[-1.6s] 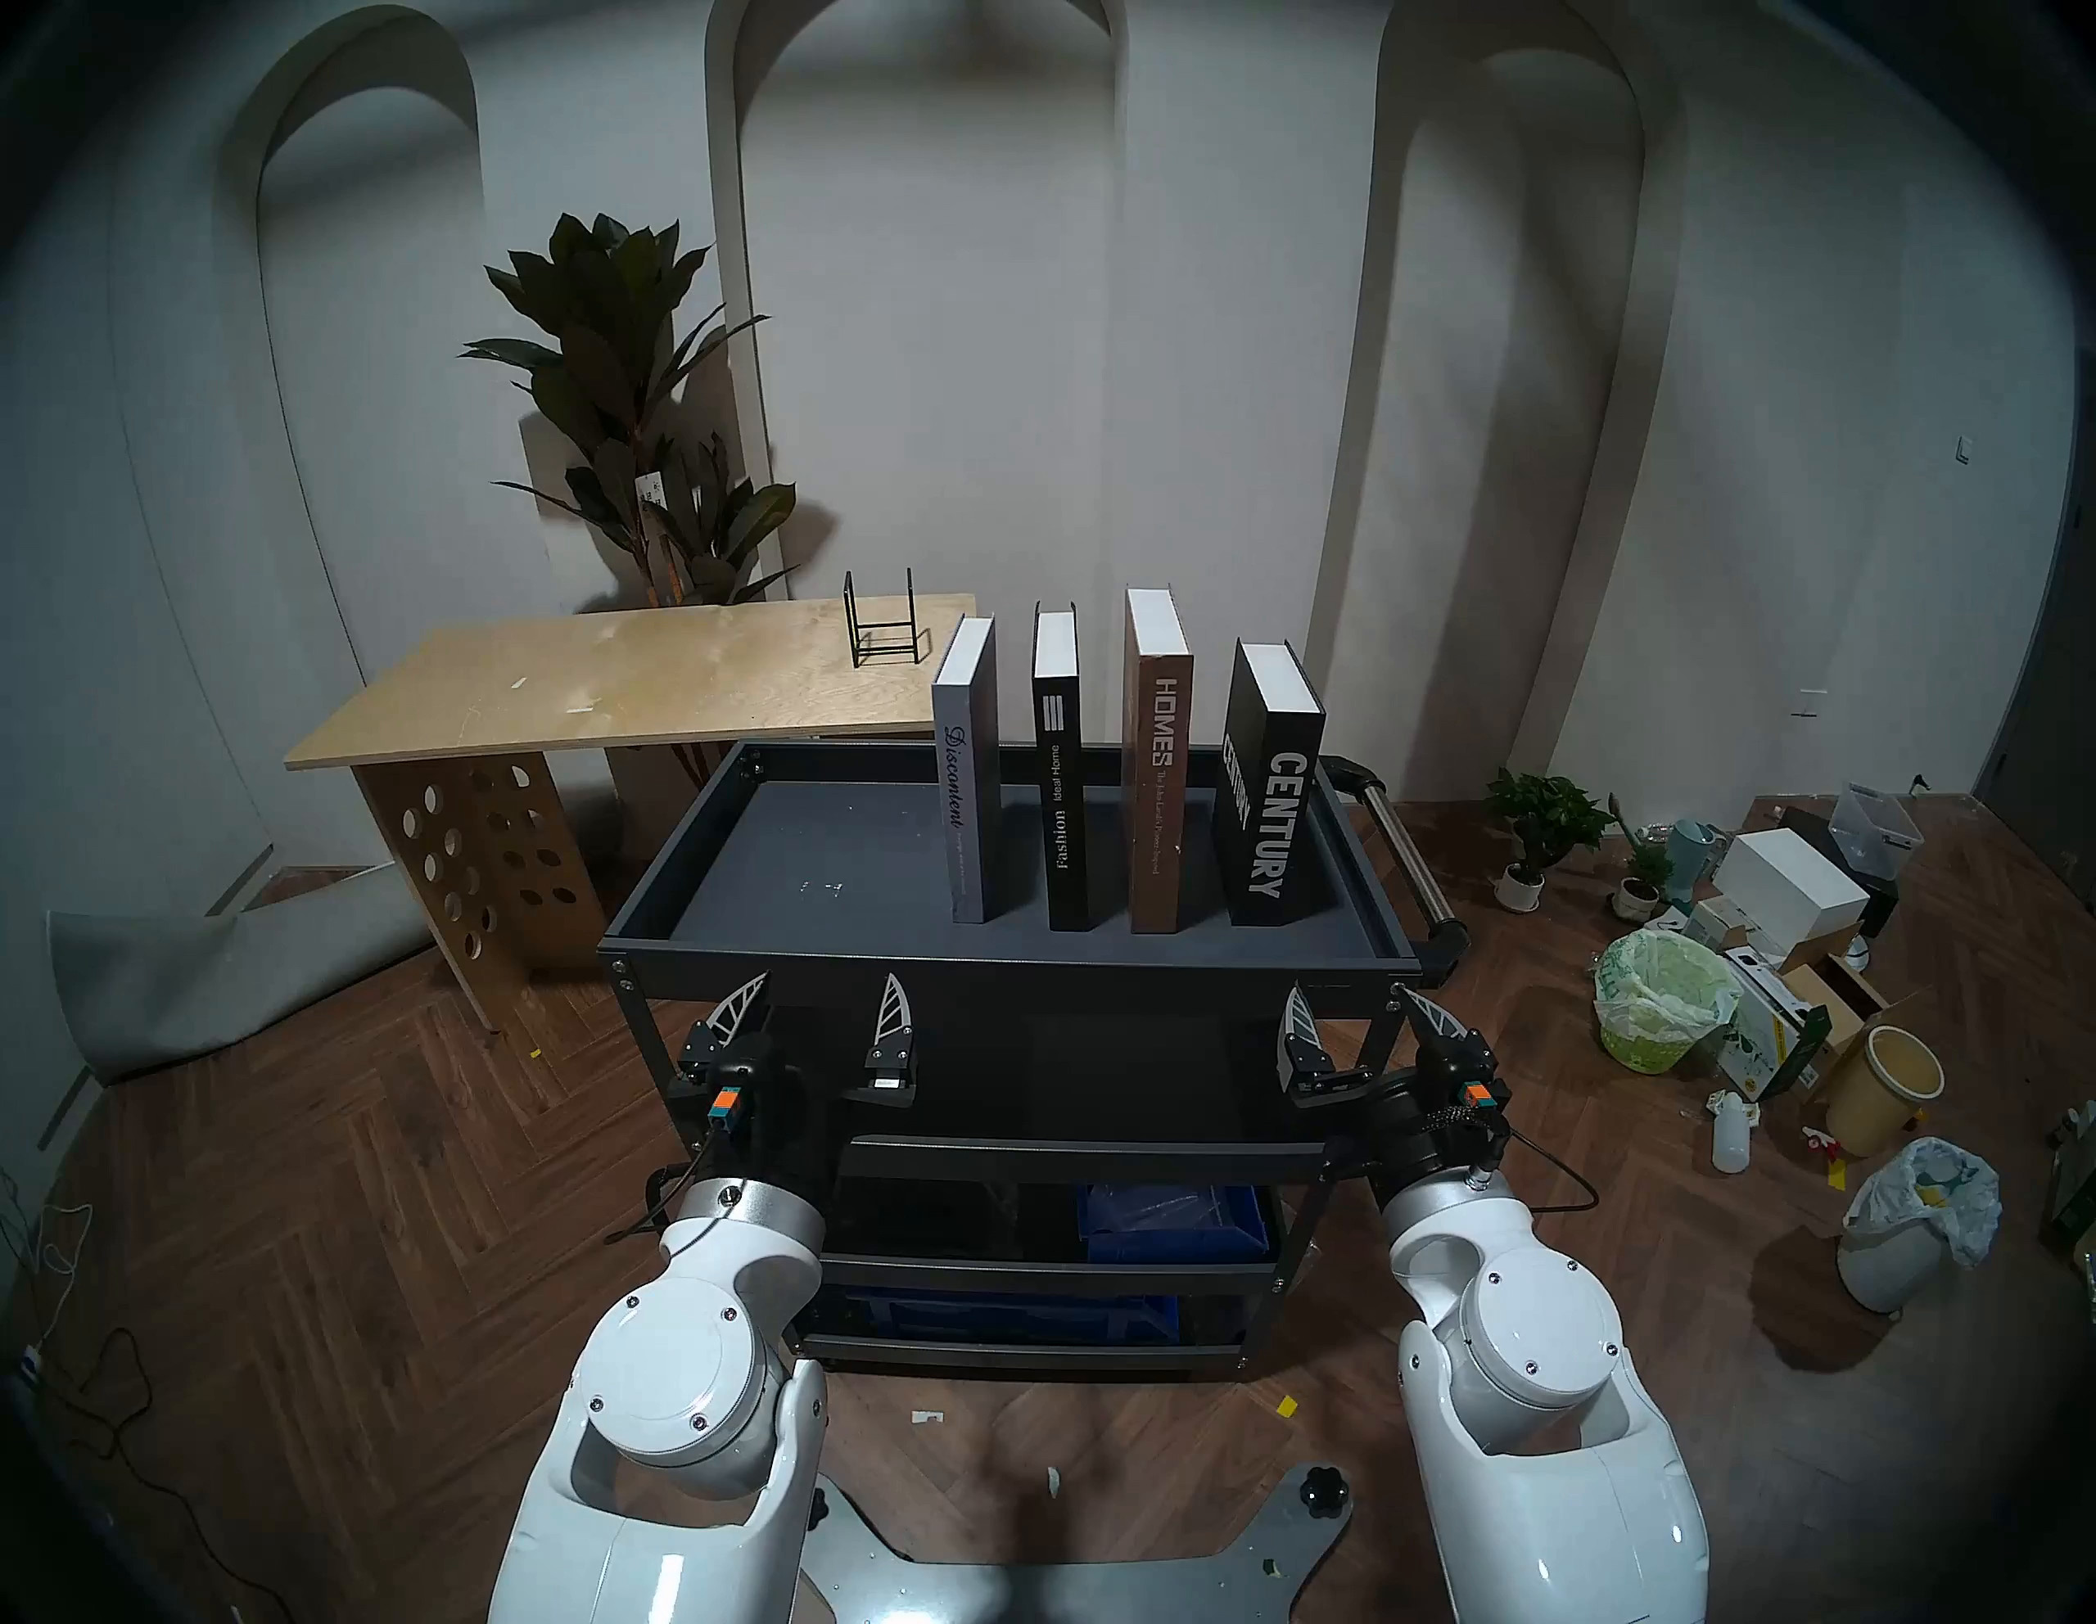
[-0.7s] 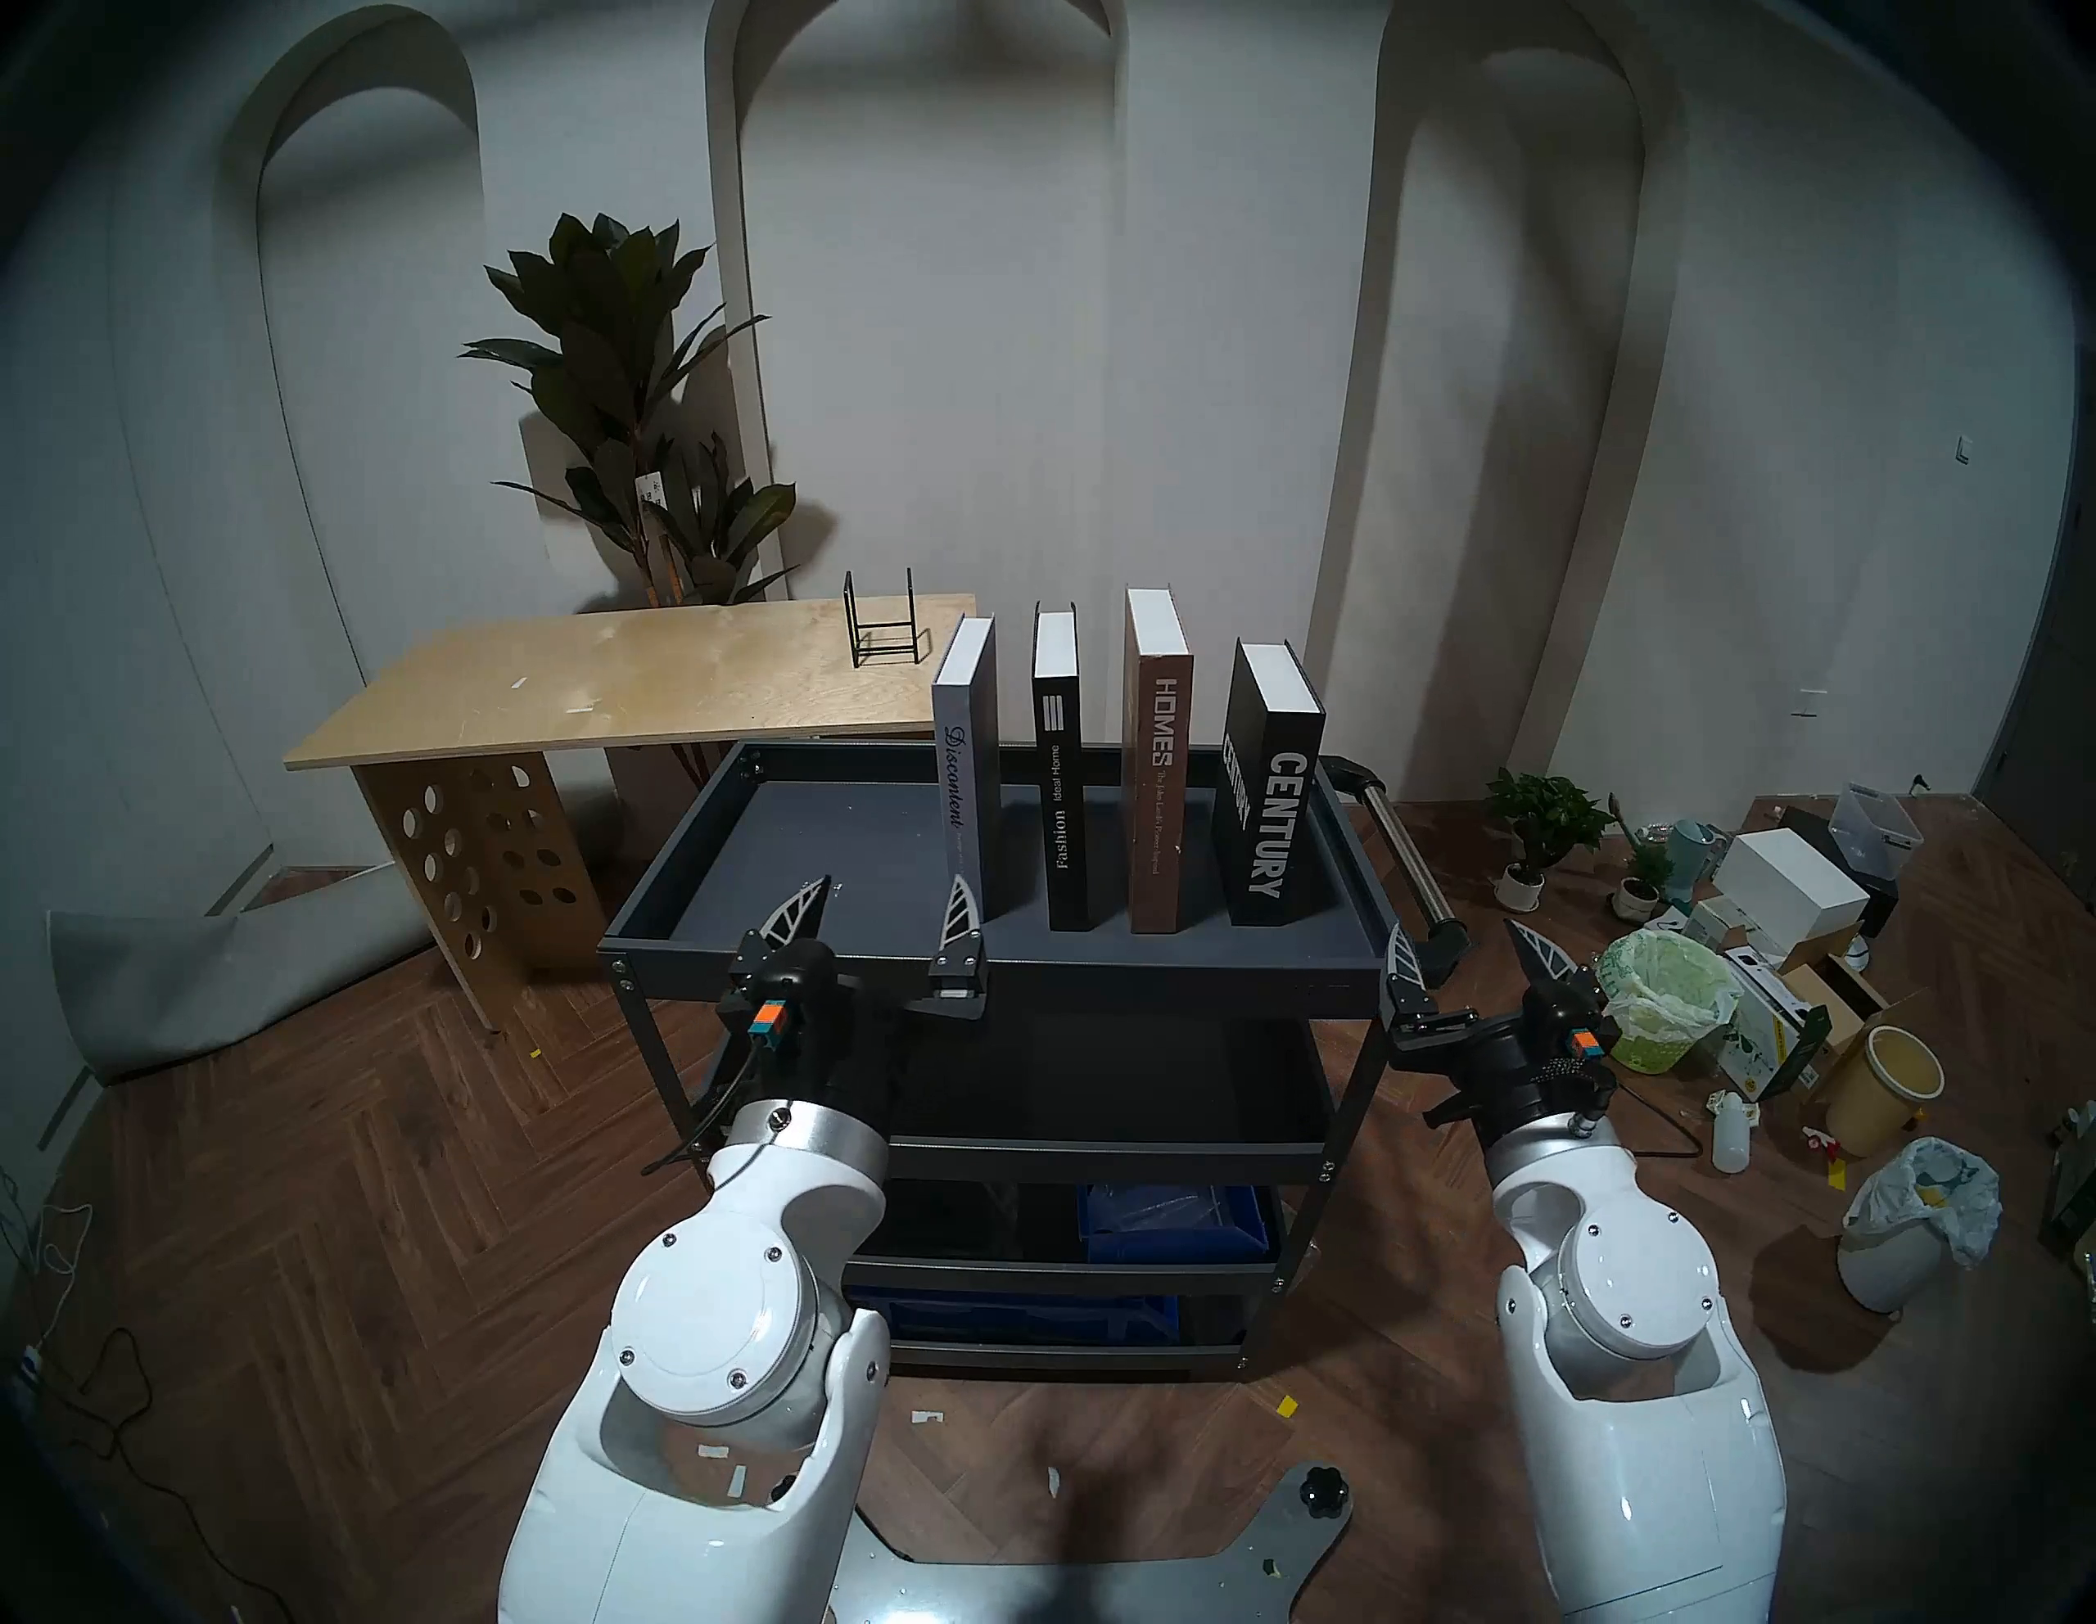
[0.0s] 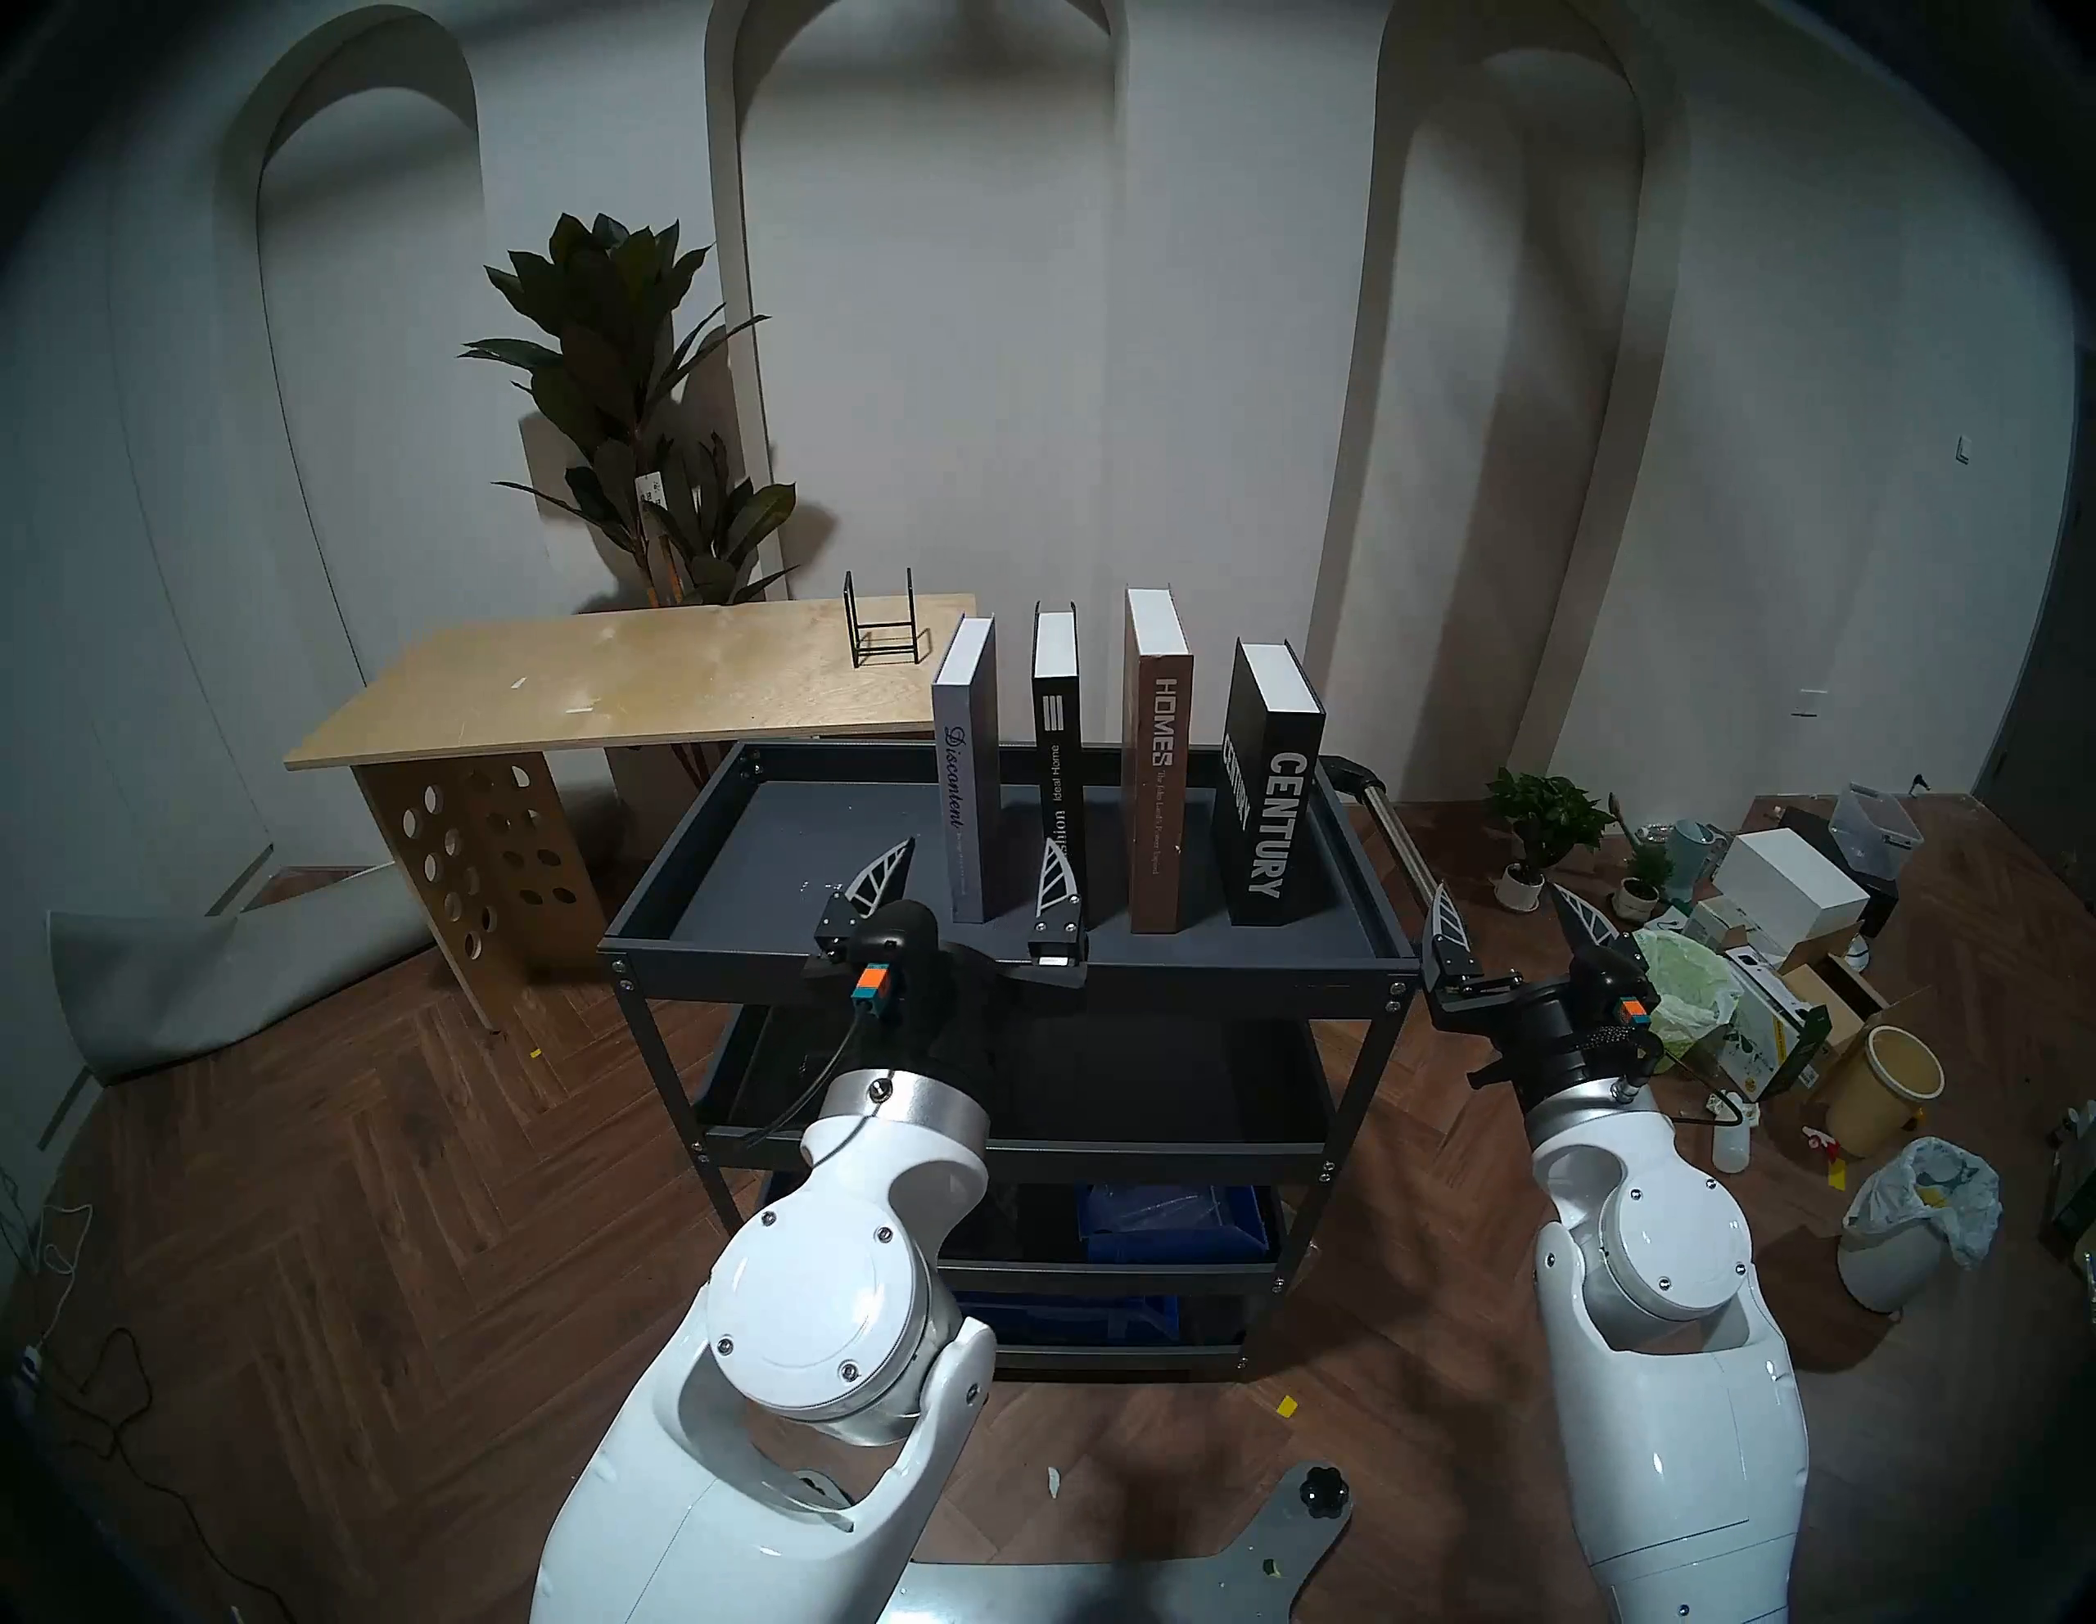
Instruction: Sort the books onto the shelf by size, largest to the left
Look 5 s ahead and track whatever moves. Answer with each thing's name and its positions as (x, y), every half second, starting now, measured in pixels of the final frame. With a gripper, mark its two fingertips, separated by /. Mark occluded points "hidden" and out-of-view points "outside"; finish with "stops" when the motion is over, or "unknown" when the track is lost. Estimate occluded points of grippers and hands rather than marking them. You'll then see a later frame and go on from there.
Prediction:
robot's left gripper: (912, 844)/(1040, 844) (990, 824)/(1116, 831) (1015, 795)/(1134, 802) (1030, 749)/(1153, 745) (1063, 761)/(1190, 762) (1096, 723)/(1218, 727) (1161, 682)/(1283, 689) (1184, 659)/(1301, 667) (1165, 648)/(1279, 652) (1163, 640)/(1276, 643) (1162, 629)/(1276, 633)
robot's right gripper: (1532, 880)/(1429, 883) (1557, 881)/(1455, 880) (1604, 901)/(1503, 893) (1589, 902)/(1490, 893) (1553, 883)/(1454, 876) (1579, 882)/(1481, 871) (1598, 888)/(1500, 875) (1613, 902)/(1515, 887) (1611, 902)/(1514, 887) (1607, 900)/(1509, 886) (1590, 894)/(1493, 882)

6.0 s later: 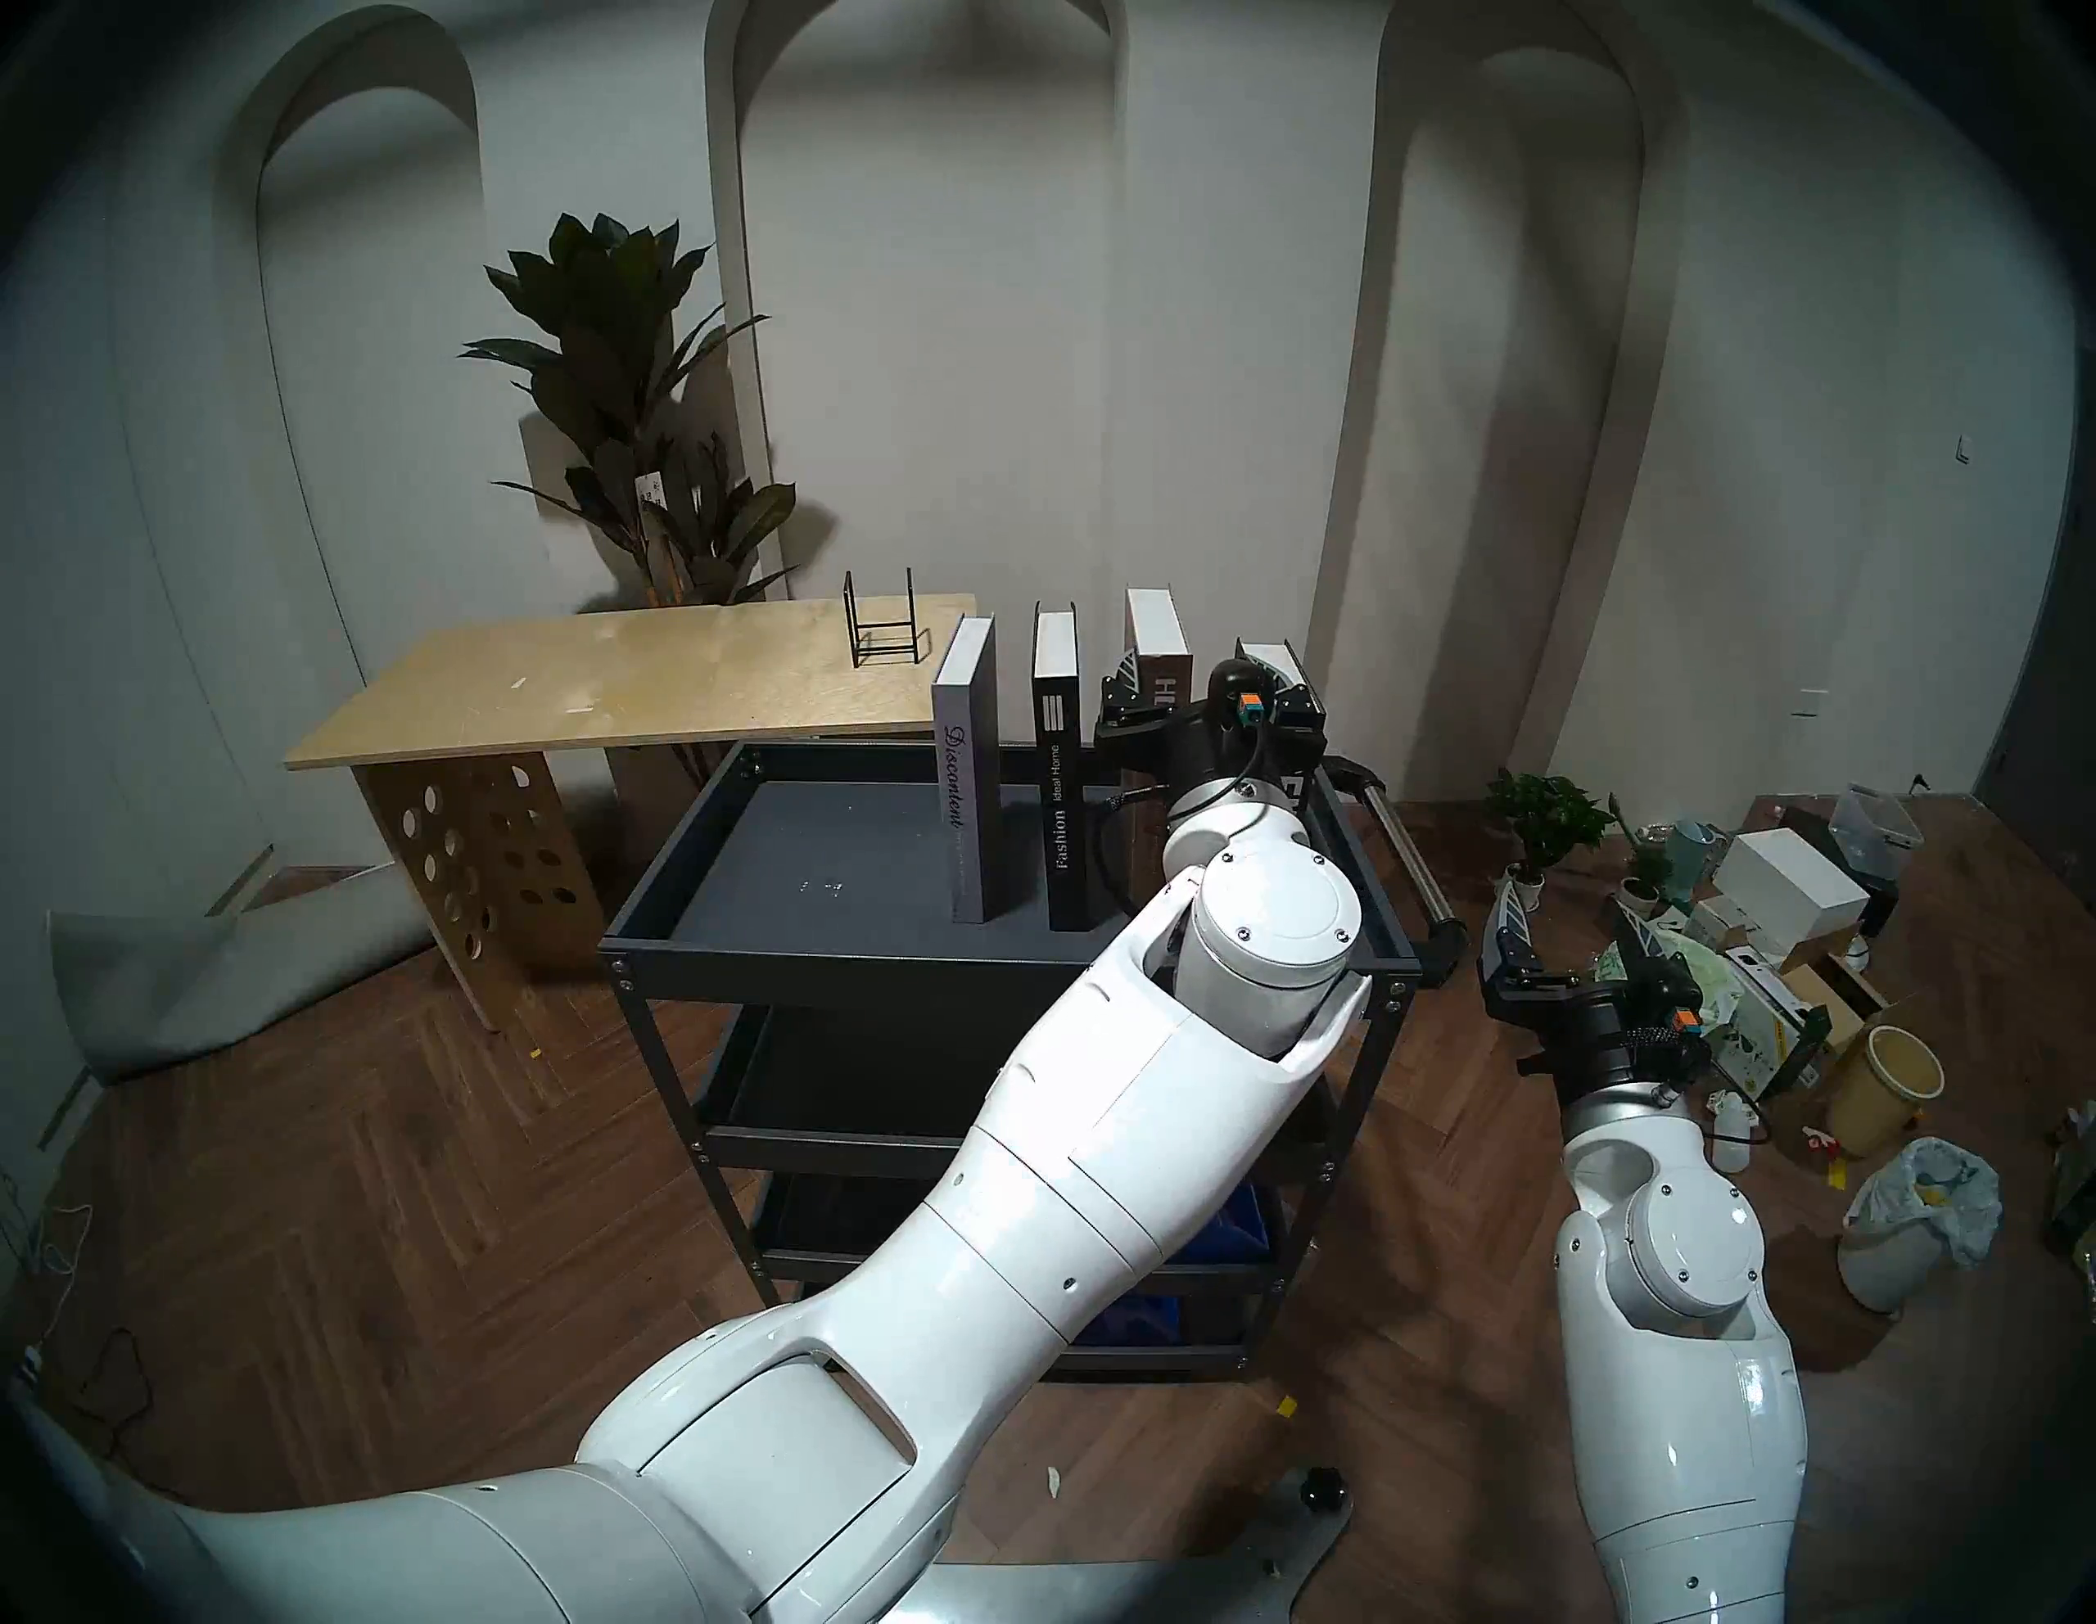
brown HOMES book: (1156, 760) (1156, 760) (1156, 760) (1160, 757) (1166, 746) (1181, 698) (1217, 602) (1250, 498) (1221, 380) (1095, 312) (919, 390)
robot's left gripper: (1130, 650)/(1237, 654) (1123, 662)/(1226, 667) (1122, 664)/(1224, 670) (1121, 680)/(1221, 688) (1142, 687)/(1185, 690) (1157, 651)/(1193, 654) (1193, 566)/(1234, 570) (1230, 473)/(1276, 481) (1206, 359)/(1256, 373) (1090, 226)/(1144, 247) (907, 332)/(953, 356)
robot's right gripper: (1593, 893)/(1496, 880) (1589, 894)/(1490, 881) (1581, 893)/(1481, 882) (1582, 899)/(1481, 886) (1578, 903)/(1476, 890) (1571, 900)/(1469, 889) (1566, 897)/(1465, 886) (1559, 893)/(1460, 883) (1534, 887)/(1435, 880) (1482, 867)/(1382, 865) (1434, 855)/(1332, 858)

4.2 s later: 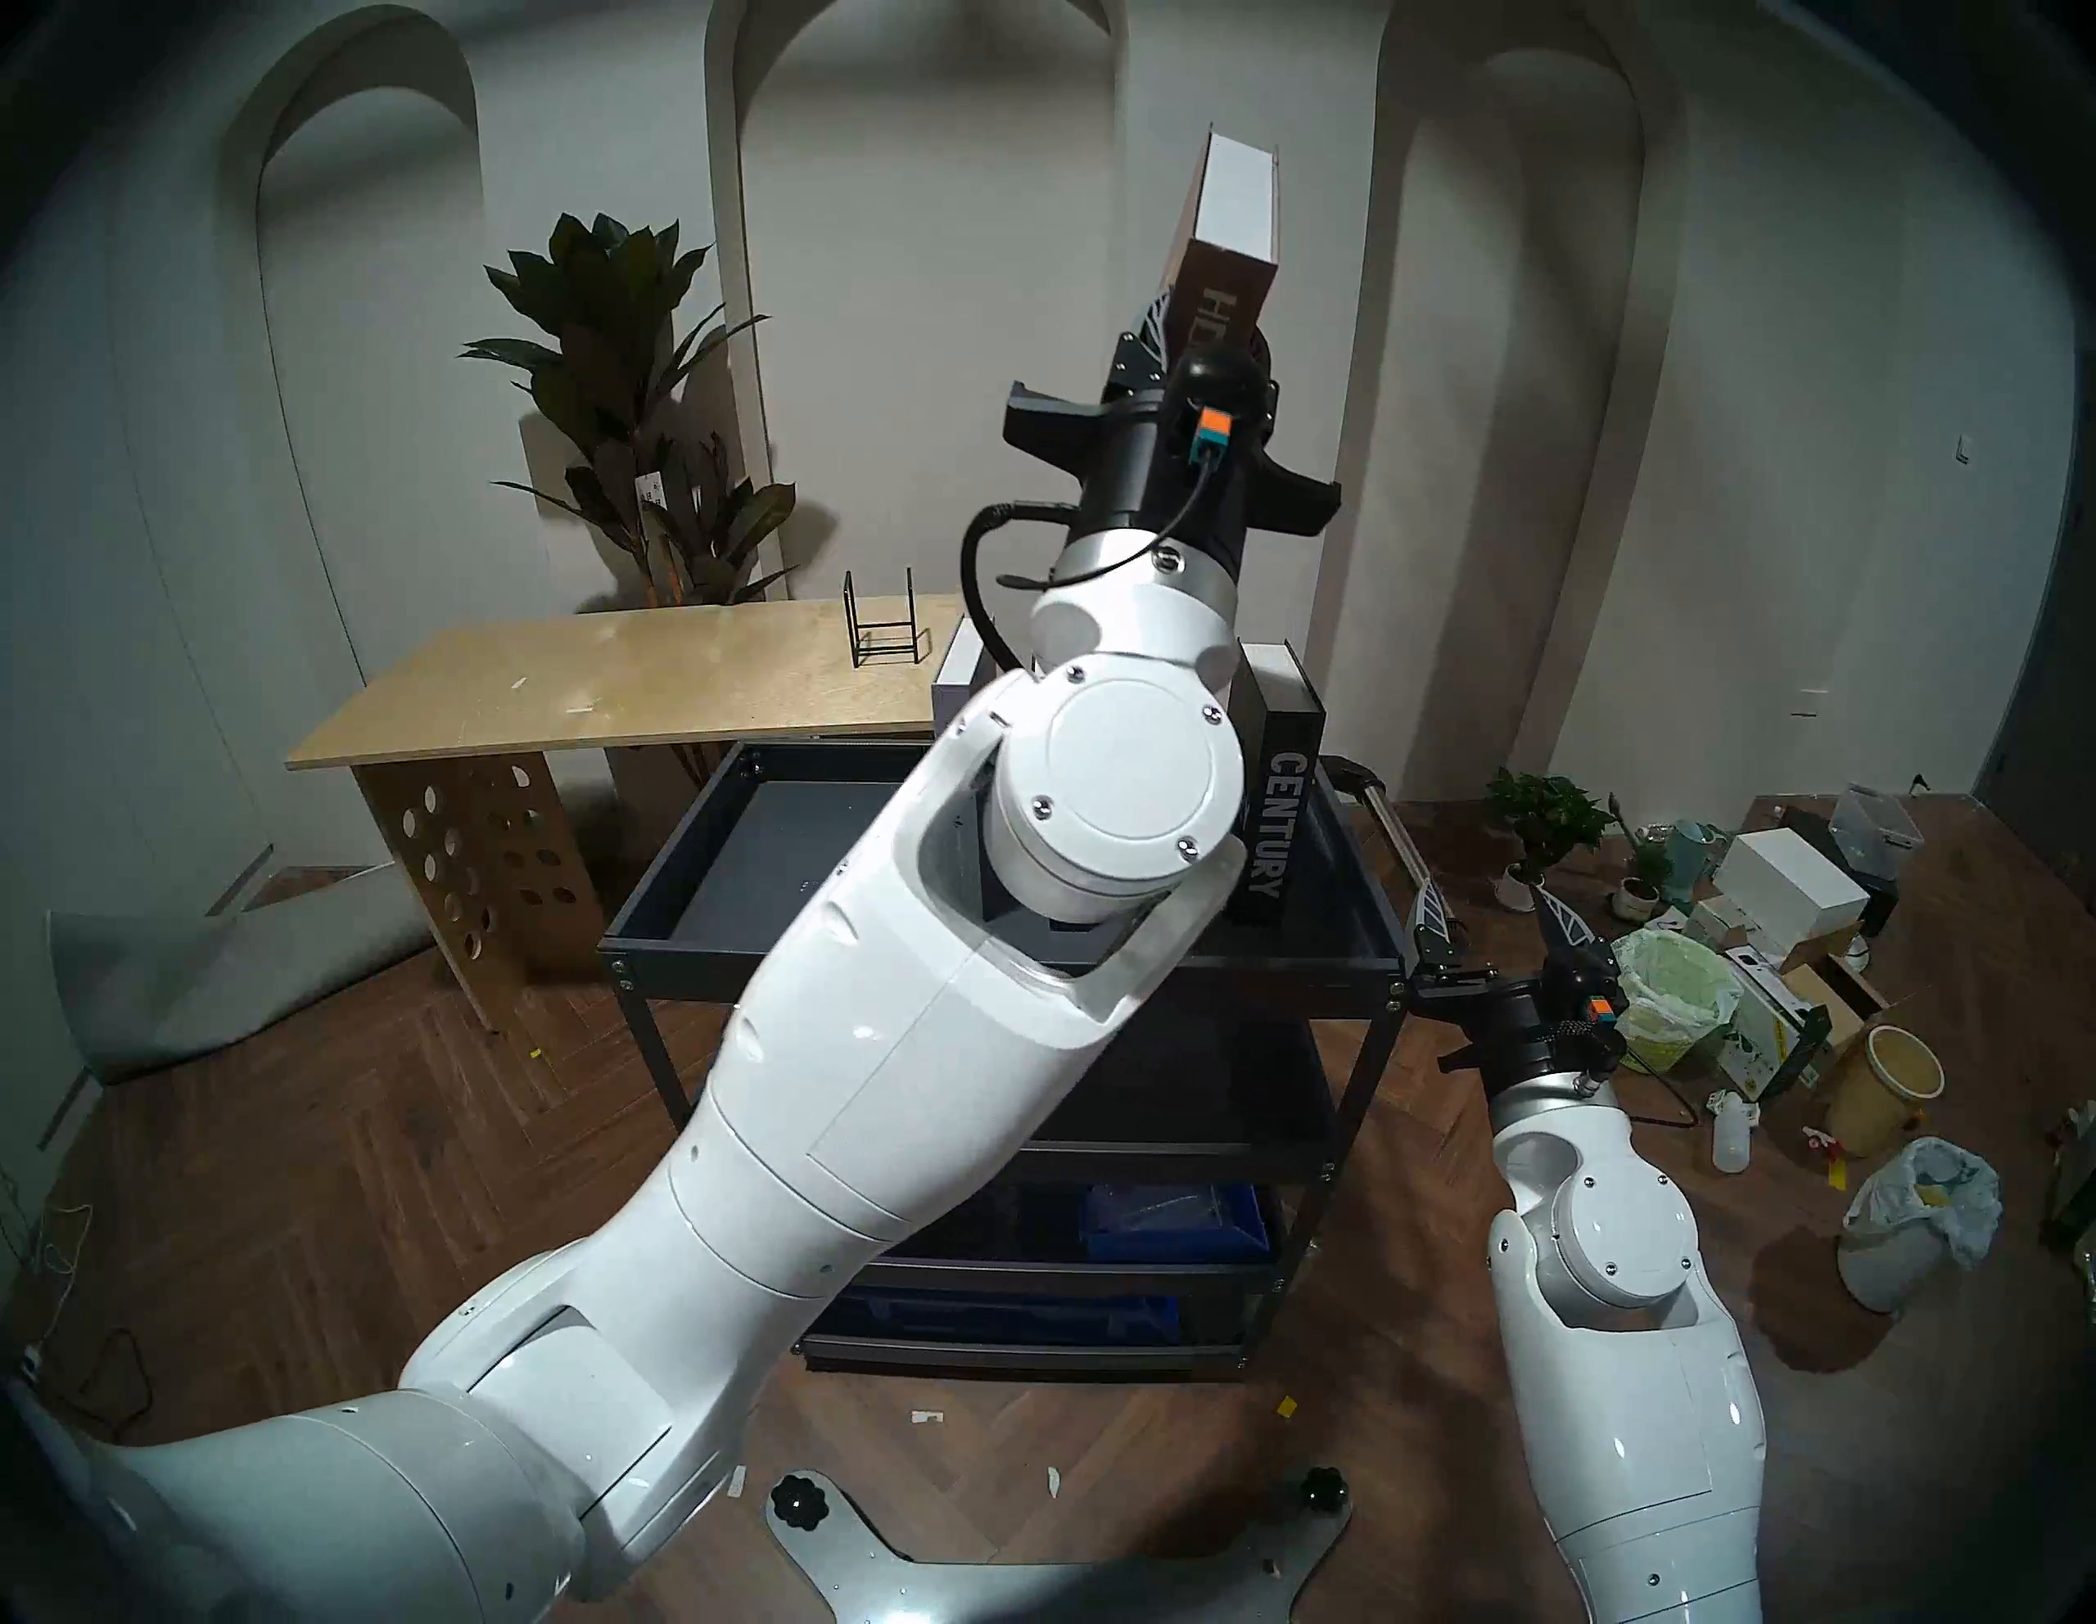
brown HOMES book: (1199, 327) (1025, 301) (848, 449) (764, 634) (743, 696) (738, 727) (732, 739) (726, 745) stops
robot's left gripper: (1174, 301)/(1226, 317) (1010, 242)/(1060, 265) (826, 385)/(870, 406) (714, 562)/(749, 573) (696, 625)/(728, 629) (688, 650)/(719, 653) (678, 656)/(708, 658) (674, 672)/(705, 674) (673, 677)/(702, 678) (661, 678)/(702, 681) (639, 692)/(729, 699)
robot's right gripper: (1516, 882)/(1417, 877) (1464, 858)/(1363, 858) (1413, 846)/(1310, 852) (1391, 811)/(1279, 818) (1390, 821)/(1274, 826) (1401, 818)/(1283, 821) stops

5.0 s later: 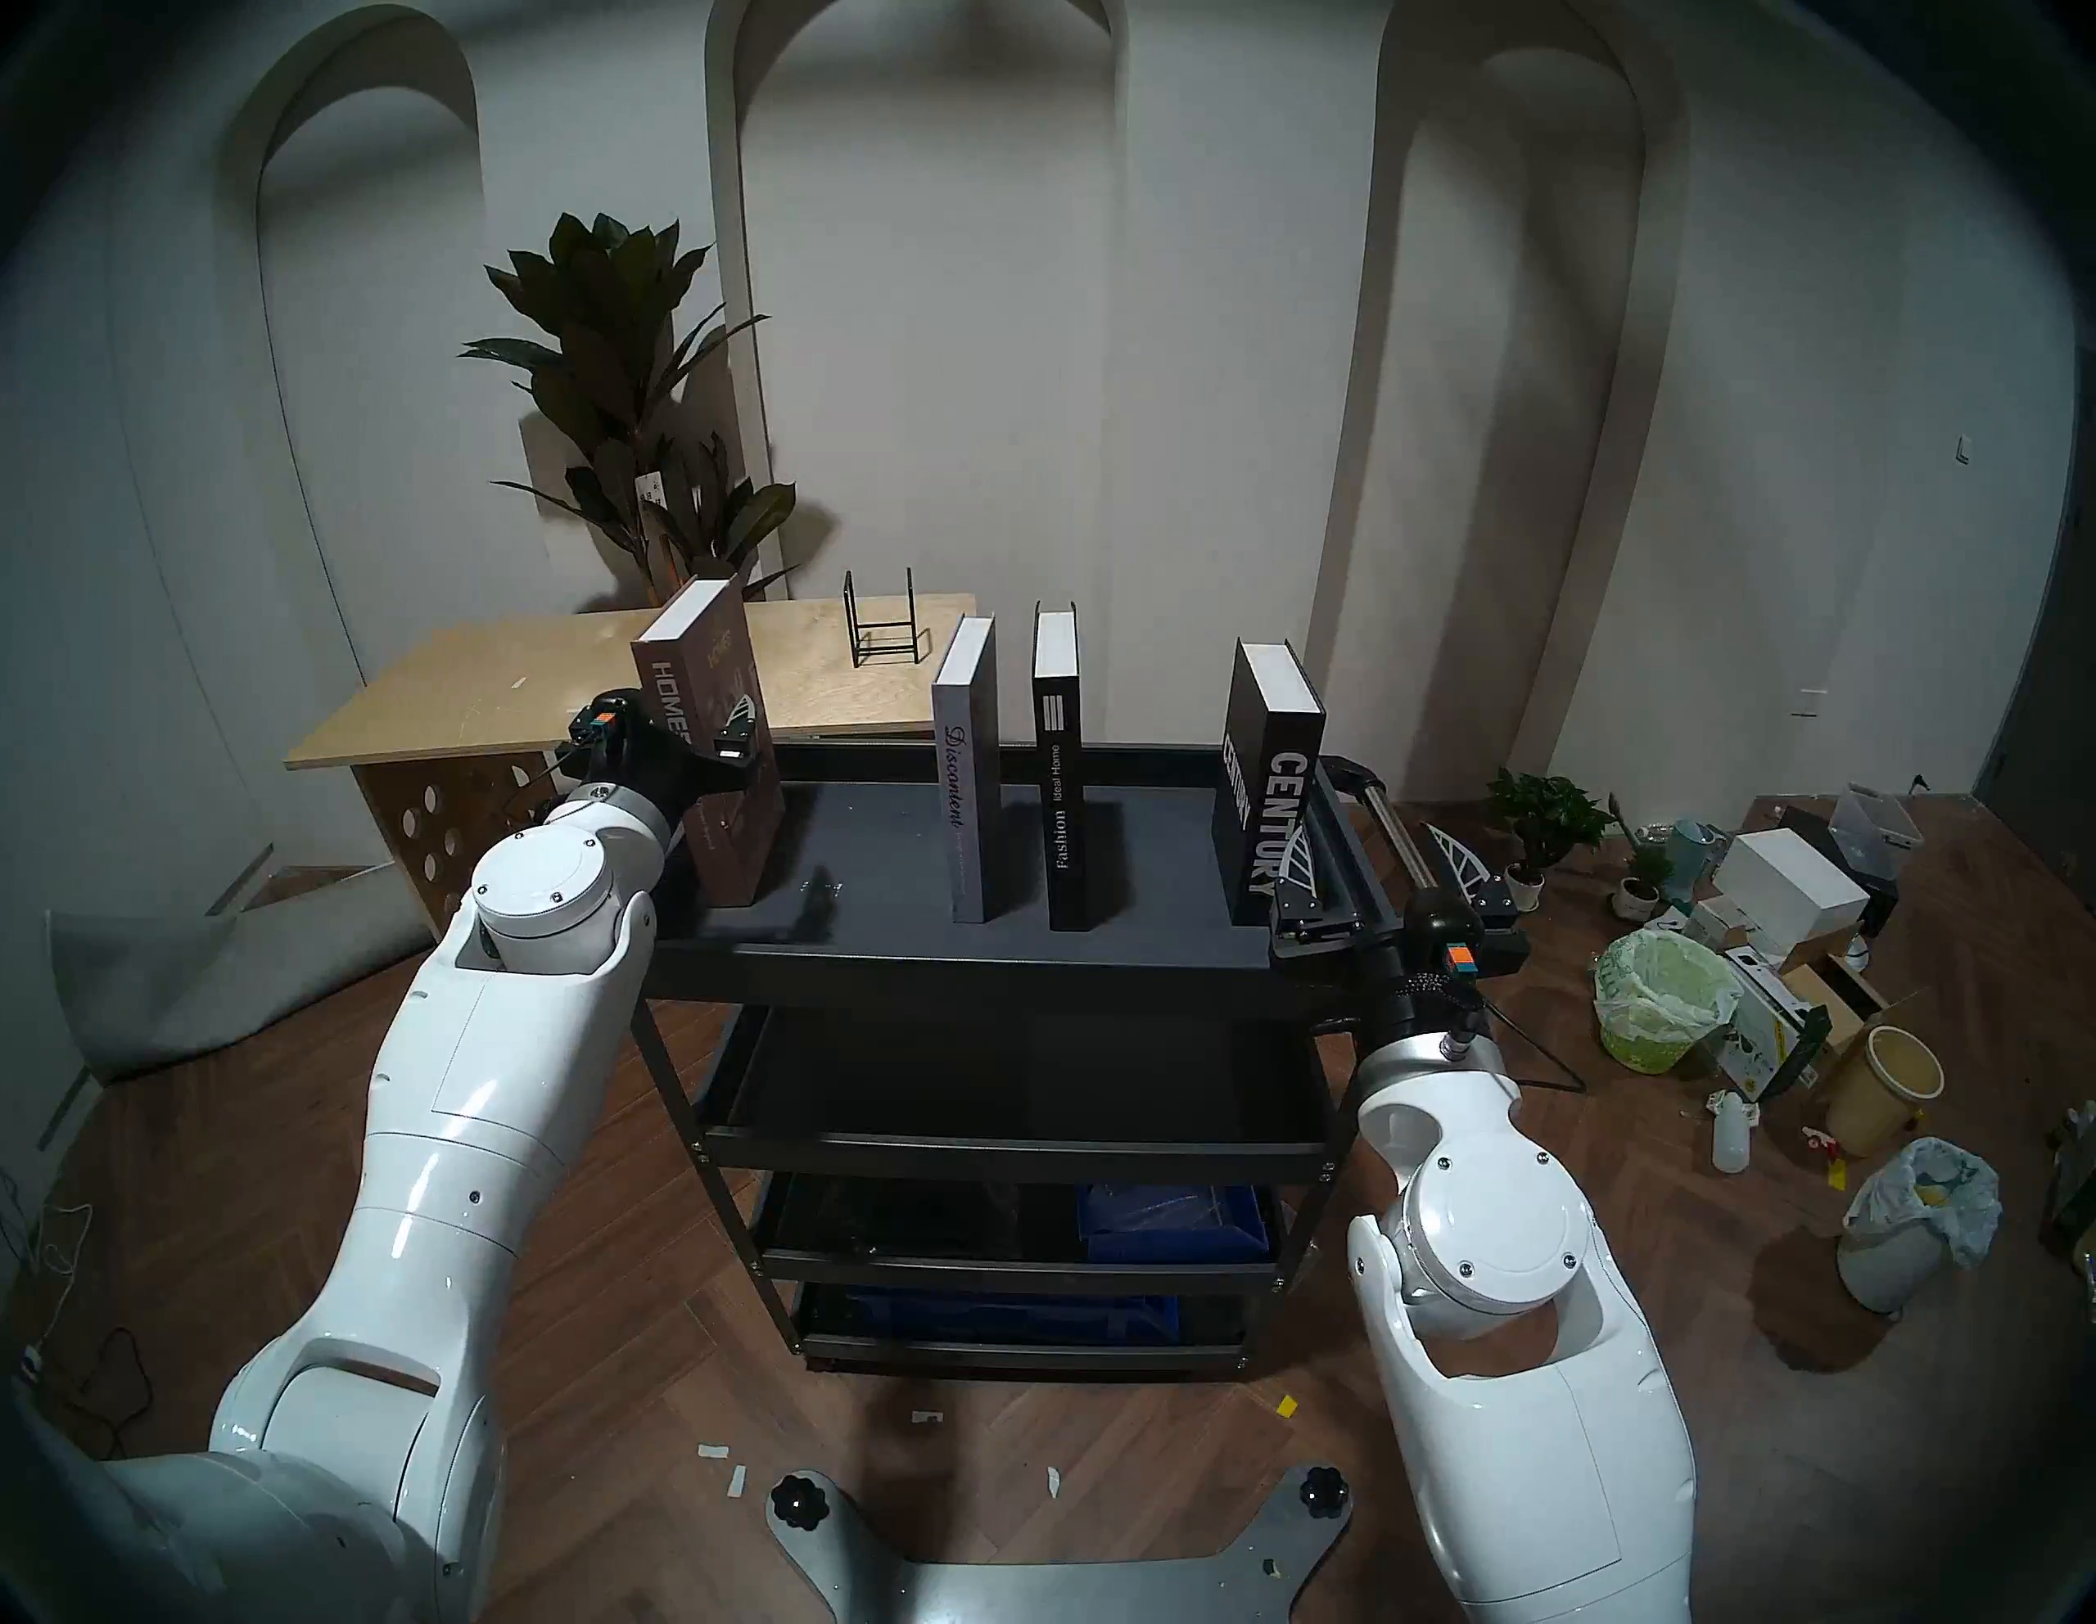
robot's left gripper: (639, 692)/(729, 699) (635, 689)/(728, 697) (621, 658)/(721, 668) (571, 621)/(682, 634) (440, 658)/(559, 658) (343, 850)/(453, 828) (338, 911)/(445, 882) (350, 908)/(458, 879) (383, 898)/(493, 872) (365, 914)/(477, 888) (340, 936)/(447, 908)
robot's right gripper: (1407, 824)/(1291, 827) (1405, 824)/(1290, 826) (1386, 823)/(1274, 825) (1335, 811)/(1223, 816) (1235, 801)/(1127, 814) (1175, 771)/(1070, 786) (1162, 743)/(1059, 749) (1183, 699)/(1077, 694) (1161, 704)/(1052, 694) (1088, 756)/(977, 747) (1032, 745)/(918, 729)

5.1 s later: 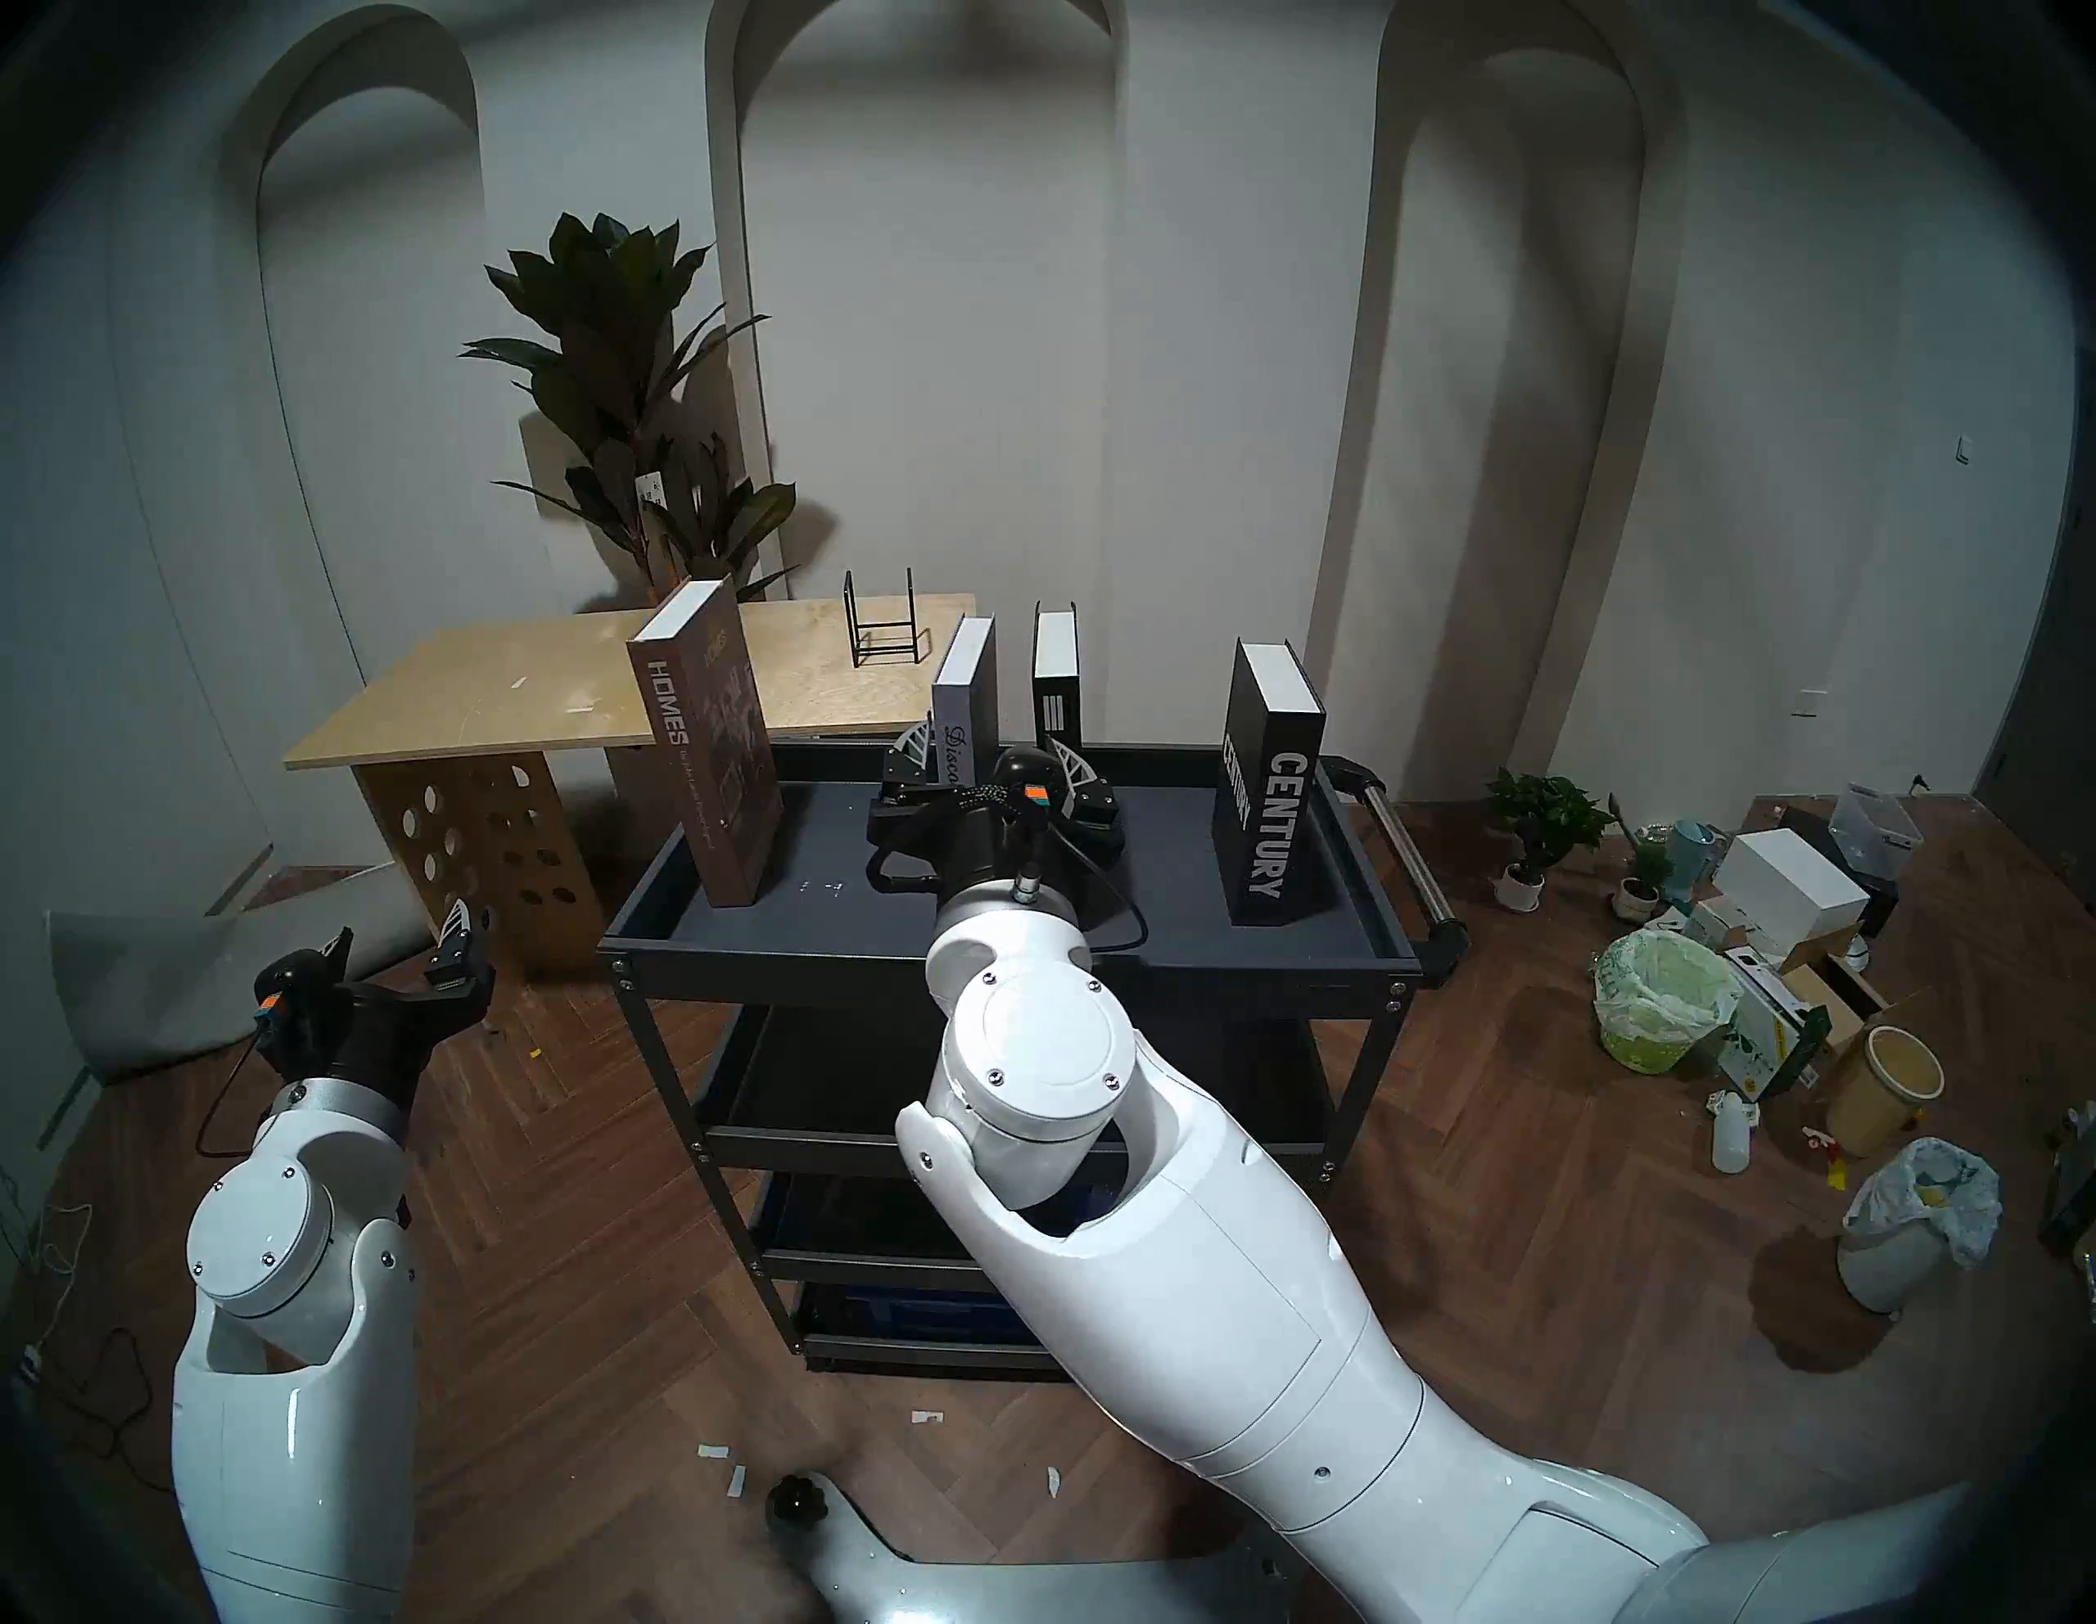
lavender-gray book: (969, 766) (969, 766) (969, 766) (969, 766) (969, 766) (969, 766) (969, 766) (969, 766) (950, 750) (927, 730) (943, 565)
robot's left gripper: (337, 938)/(444, 910) (326, 949)/(429, 920) (309, 959)/(409, 928) (303, 963)/(402, 933) (301, 961)/(401, 932) (304, 956)/(404, 927) (314, 955)/(415, 927) (313, 954)/(413, 925) (314, 956)/(413, 925) (320, 953)/(420, 923) (358, 942)/(459, 915)
robot's right gripper: (1031, 744)/(916, 727) (1000, 754)/(886, 740) (992, 737)/(881, 725) (985, 728)/(878, 715) (977, 727)/(874, 713) (975, 730)/(876, 712) (984, 739)/(887, 725) (978, 729)/(882, 717) (968, 720)/(883, 710) (924, 690)/(896, 686) (912, 562)/(881, 552)

